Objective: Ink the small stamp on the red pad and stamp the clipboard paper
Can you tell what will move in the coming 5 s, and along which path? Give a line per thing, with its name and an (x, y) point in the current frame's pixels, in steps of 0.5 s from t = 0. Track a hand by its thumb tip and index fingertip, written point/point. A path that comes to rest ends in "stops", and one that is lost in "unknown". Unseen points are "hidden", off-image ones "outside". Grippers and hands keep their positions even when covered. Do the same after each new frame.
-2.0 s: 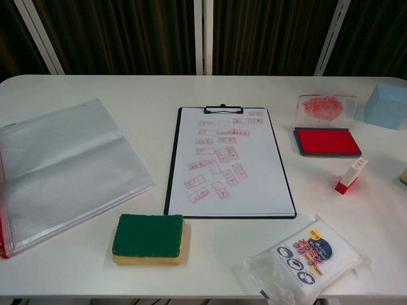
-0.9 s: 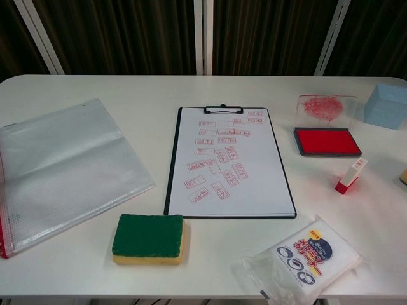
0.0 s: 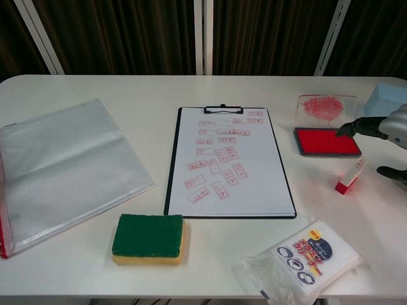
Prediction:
small wooden stamp with red base: (351, 176) (351, 176) (351, 176) (351, 176) (350, 174) (350, 169) (352, 140) (345, 122) (335, 126) (333, 131) (331, 131)
grey five-fingered robot hand: (378, 170)/(336, 134) (363, 180)/(338, 161) (359, 180)/(336, 163) (356, 180)/(338, 166) (355, 177)/(343, 169) (354, 171)/(344, 163) (354, 142)/(346, 134) (346, 123)/(339, 115) (334, 126)/(328, 119) (332, 131)/(327, 123) (331, 132)/(324, 124)

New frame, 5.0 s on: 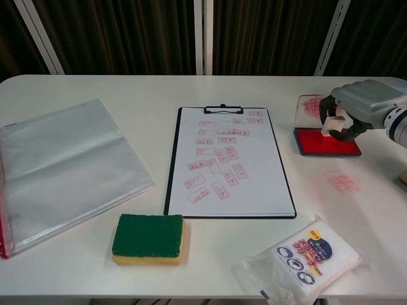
small wooden stamp with red base: (331, 131) (329, 119) (299, 97) (269, 110) (255, 124) (251, 130) (251, 132) (251, 132) (251, 133) (268, 108) (313, 89)
grey five-fingered robot hand: (331, 132)/(324, 124) (329, 119)/(323, 112) (300, 99)/(293, 90) (269, 111)/(263, 103) (254, 126)/(247, 119) (250, 131)/(244, 124) (249, 134)/(242, 126) (248, 135)/(242, 128) (249, 136)/(242, 128) (266, 111)/(259, 103) (312, 92)/(305, 82)

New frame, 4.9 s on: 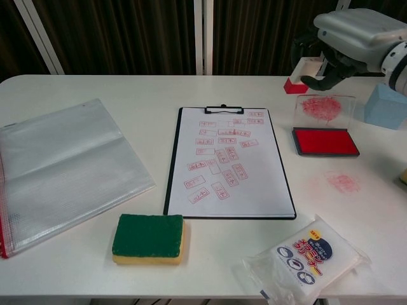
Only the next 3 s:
small wooden stamp with red base: (303, 76) (353, 143) (348, 169) stops
grey five-fingered robot hand: (302, 78)/(295, 69) (353, 147)/(345, 138) (348, 172)/(340, 164) (350, 174)/(340, 166) (350, 175)/(340, 167) (350, 173)/(335, 165) (368, 170)/(329, 129)

